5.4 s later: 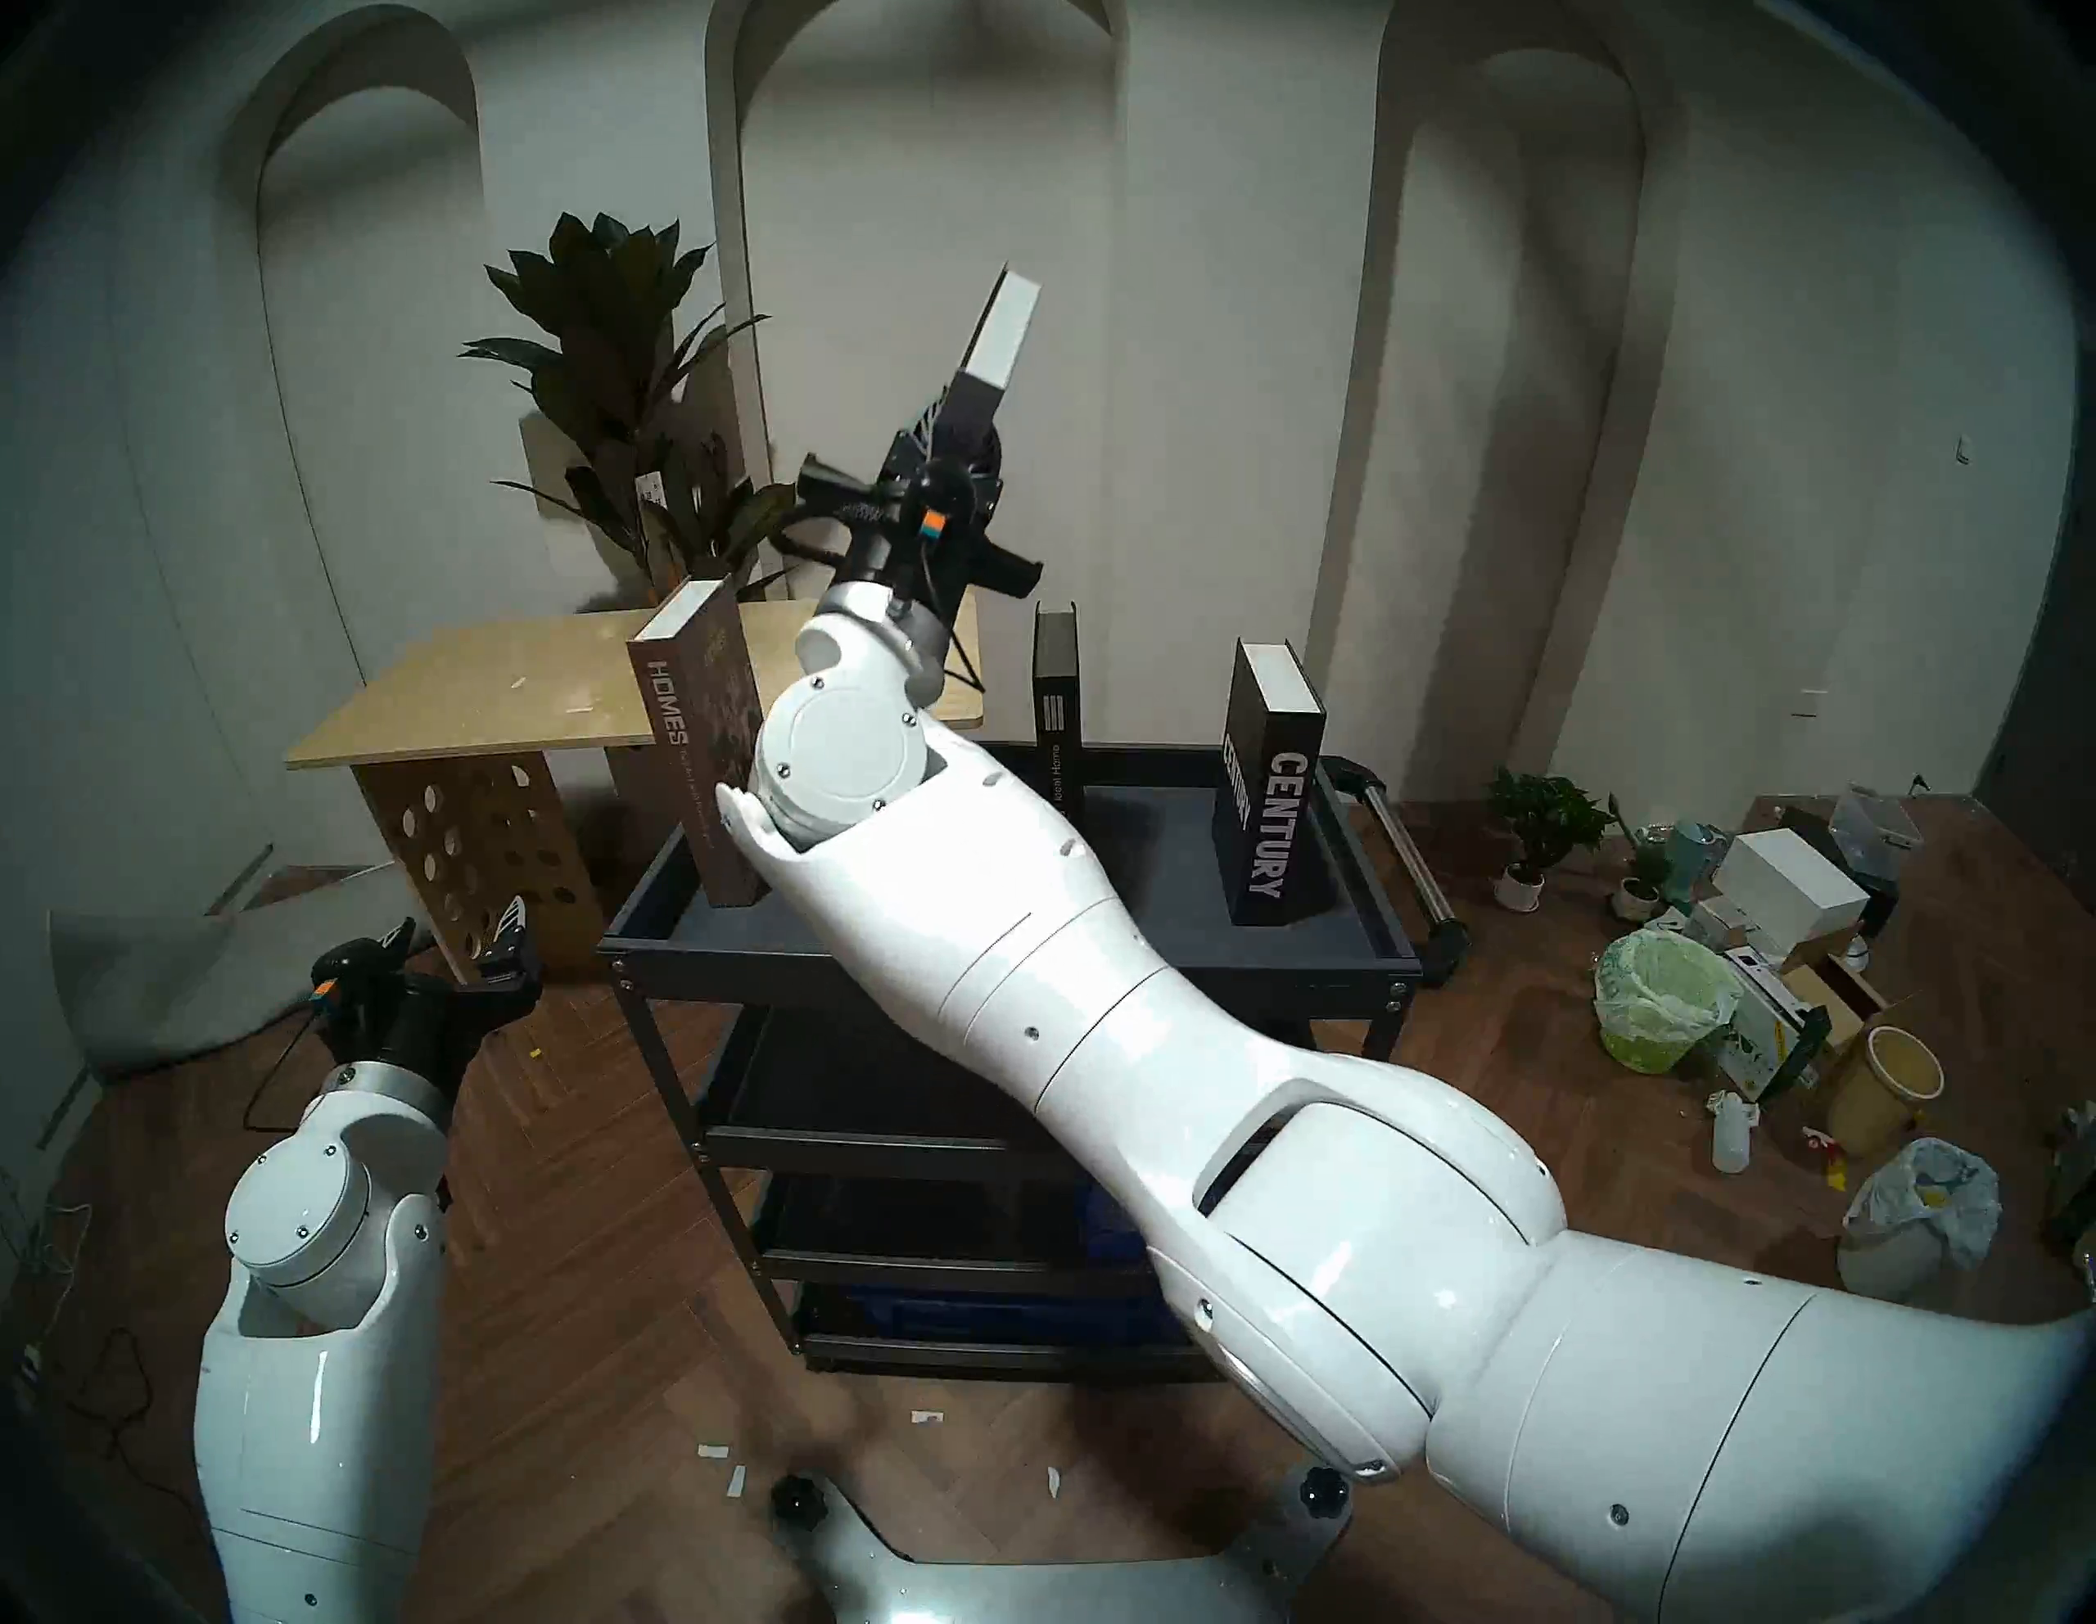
lavender-gray book: (956, 432) (1117, 270) (1210, 264) (1224, 332) (1193, 441) (1176, 525) (1204, 542) (1212, 544) (1195, 570) (1178, 609) (1173, 661)
robot's left gripper: (401, 928)/(503, 906) (460, 901)/(564, 885) (535, 886)/(642, 876) (565, 895)/(675, 887) (568, 906)/(683, 896) (566, 922)/(685, 908) stops
robot's right gripper: (964, 420)/(932, 404) (1126, 248)/(1097, 220) (1260, 207)/(1233, 181) (1255, 282)/(1225, 263) (1194, 372)/(1163, 363) (1167, 431)/(1137, 430) (1200, 444)/(1169, 444) (1229, 429)/(1198, 427) (1195, 488)/(1164, 486) (1193, 540)/(1163, 537) (1184, 593)/(1156, 590)

